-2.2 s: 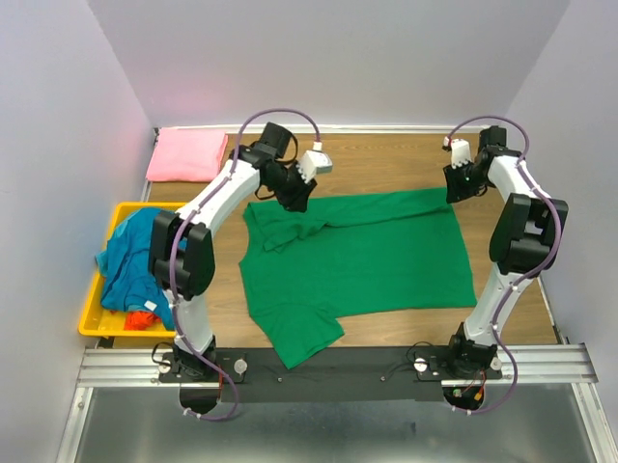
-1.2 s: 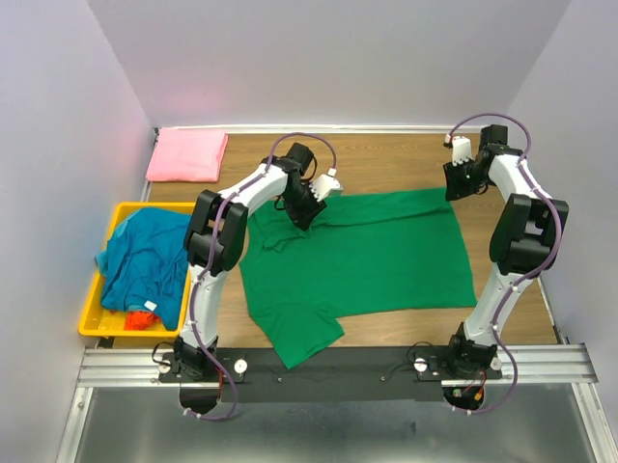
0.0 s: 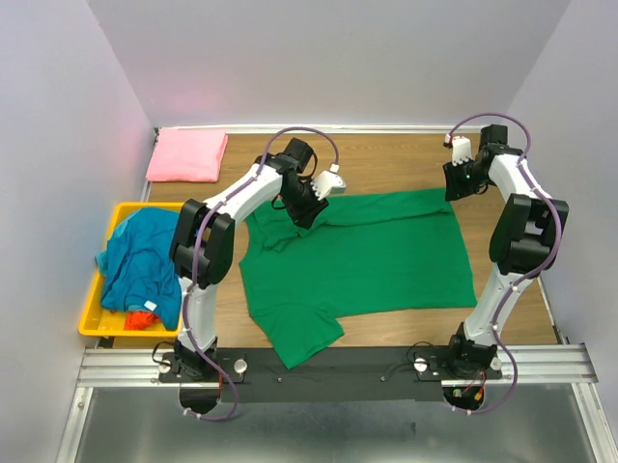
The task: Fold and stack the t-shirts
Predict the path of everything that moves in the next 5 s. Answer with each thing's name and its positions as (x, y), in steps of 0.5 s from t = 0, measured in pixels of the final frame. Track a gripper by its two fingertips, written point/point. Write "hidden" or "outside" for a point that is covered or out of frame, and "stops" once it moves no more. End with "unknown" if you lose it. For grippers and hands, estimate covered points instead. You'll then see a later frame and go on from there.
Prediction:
green t-shirt: (350, 261) (350, 261) (350, 261) (350, 261) (350, 261) (349, 257) (348, 250) stops
robot's left gripper: (306, 218)/(310, 228) (304, 229)/(307, 237) (306, 230)/(306, 230) (316, 242)/(319, 249) (285, 220)/(289, 226) (264, 207)/(269, 210) (258, 185)/(266, 190) (265, 216)/(271, 220) (264, 224)/(270, 226) stops
robot's right gripper: (445, 199)/(451, 197) (445, 200)/(451, 197) (441, 203)/(447, 200) (442, 203)/(448, 200) (439, 203)/(445, 200) (431, 208)/(437, 205) (429, 198)/(435, 196) (361, 188)/(366, 186) (325, 219)/(331, 217) (318, 234)/(325, 233) (318, 235)/(323, 235)

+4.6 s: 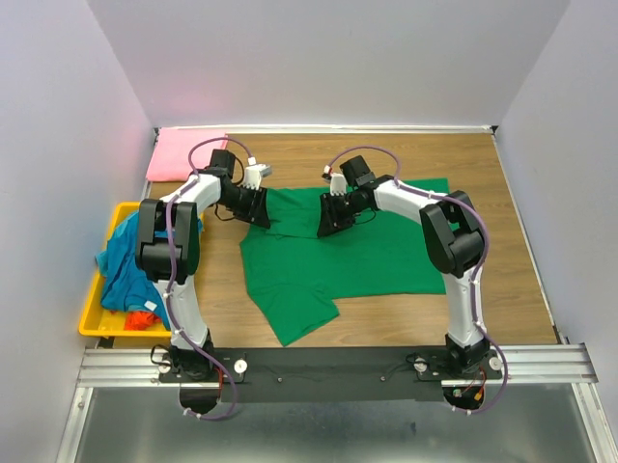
green t-shirt: (348, 248) (348, 248) (348, 248) (348, 248) (348, 248) (348, 248) (348, 248) (348, 248) (346, 223) stops
robot's left gripper: (264, 224)/(270, 226) (265, 229)/(271, 230) (269, 233)/(269, 233) (274, 245)/(274, 245) (282, 255)/(282, 255) (280, 255)/(283, 257) (273, 201)/(277, 203) (267, 204)/(269, 204) (260, 174)/(262, 174) (242, 127)/(263, 144) (259, 225)/(265, 251)
robot's right gripper: (318, 235)/(325, 235) (319, 235)/(322, 235) (321, 235)/(321, 235) (324, 236)/(324, 236) (331, 240)/(331, 240) (332, 237)/(336, 235) (382, 206)/(388, 204) (419, 200)/(424, 199) (419, 184)/(430, 181) (418, 171)/(441, 159) (435, 256)/(445, 242)

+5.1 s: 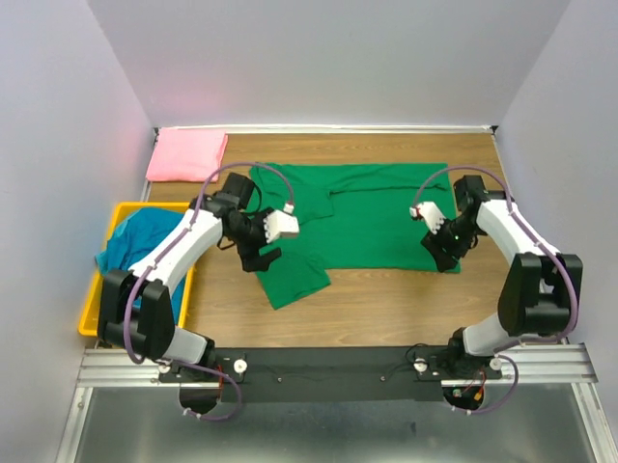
robot's left gripper: (263, 242)/(267, 268) (265, 246)/(268, 271) (269, 255)/(270, 279) (276, 278)/(275, 301) (278, 266)/(279, 286) (269, 277)/(269, 281) (263, 283)/(263, 283) (257, 248)/(257, 248) (261, 227)/(261, 227) (264, 216)/(264, 216) (266, 209)/(266, 209)
robot's right gripper: (439, 269)/(448, 256) (446, 271)/(451, 262) (448, 273)/(452, 266) (452, 268)/(453, 268) (453, 268)/(453, 268) (453, 267)/(453, 267) (458, 271)/(458, 271) (464, 250)/(464, 250) (460, 232)/(460, 232) (456, 225)/(456, 225) (454, 220)/(454, 220)

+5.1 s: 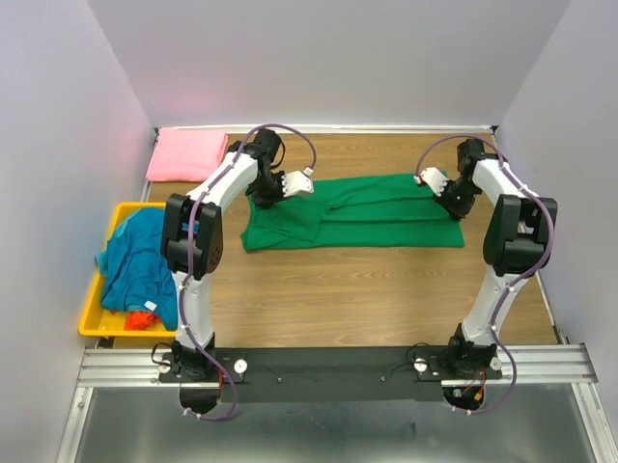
robot's left gripper: (267, 208)/(267, 208) (267, 208)/(267, 208) (260, 200)/(262, 210) (249, 230)/(255, 239) (250, 235)/(255, 239) (248, 244)/(248, 244) (246, 244)/(246, 244) (248, 216)/(252, 220) (267, 219)/(273, 223) stops
robot's right gripper: (454, 219)/(454, 219) (453, 217)/(453, 217) (451, 215)/(454, 209) (462, 227)/(471, 224) (450, 242)/(460, 242) (458, 244)/(458, 244) (462, 248)/(462, 248) (456, 221)/(469, 219) (347, 214)/(357, 212) (311, 233)/(320, 232) (313, 245)/(322, 245)

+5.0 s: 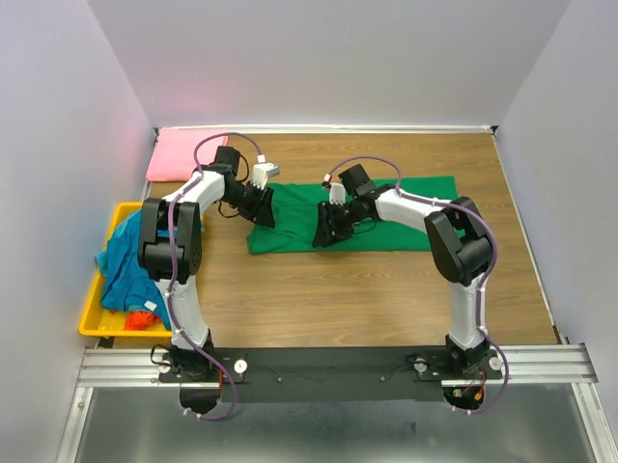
green t-shirt: (359, 216) (359, 216) (359, 216) (359, 216) (359, 216) (359, 216) (359, 216) (359, 216) (359, 216) (359, 216) (356, 228)
robot's left gripper: (269, 221)/(275, 225) (269, 222)/(275, 226) (268, 224)/(274, 228) (265, 225)/(270, 228) (268, 224)/(268, 224) (273, 193)/(273, 193) (275, 194)/(275, 194) (272, 196)/(274, 197) (274, 198)/(277, 201) (278, 230)/(278, 230) (281, 178)/(281, 178)
robot's right gripper: (313, 245)/(322, 245) (313, 242)/(318, 242) (315, 242)/(315, 242) (315, 242)/(315, 242) (315, 240)/(315, 240) (321, 224)/(321, 224) (325, 221)/(325, 221) (324, 225)/(329, 226) (379, 190)/(388, 187) (402, 198)/(408, 195) (401, 237)/(408, 233)

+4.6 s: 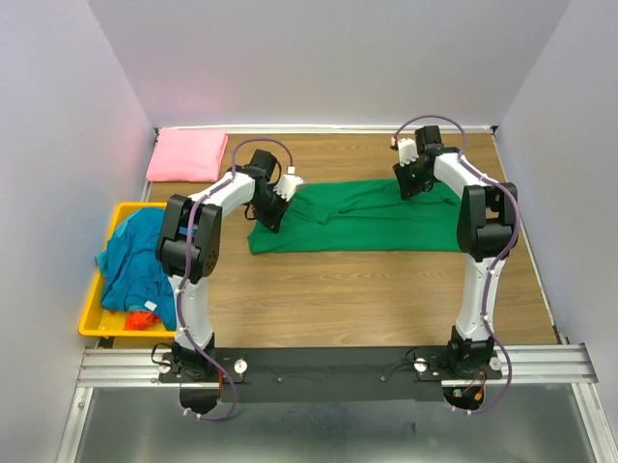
green t-shirt: (359, 216) (355, 231) (350, 247) (346, 237) (341, 218) (341, 218) (339, 214) (337, 208) stops
robot's left gripper: (277, 231)/(277, 231) (280, 168)/(280, 168) (292, 169)/(293, 170) (297, 216)/(297, 216) (294, 172)/(297, 174) (296, 180)/(299, 183) (302, 201)/(305, 203) (298, 190)/(304, 194) (267, 99)/(289, 129) (292, 223)/(290, 254) (295, 267)/(290, 286)
robot's right gripper: (403, 199)/(408, 196) (391, 252)/(400, 247) (382, 239)/(389, 235) (384, 246)/(389, 243) (384, 238)/(390, 235) (369, 197)/(373, 196) (363, 190)/(366, 189) (358, 181)/(368, 179) (373, 127)/(397, 107) (366, 256)/(369, 227) (373, 286)/(372, 270)

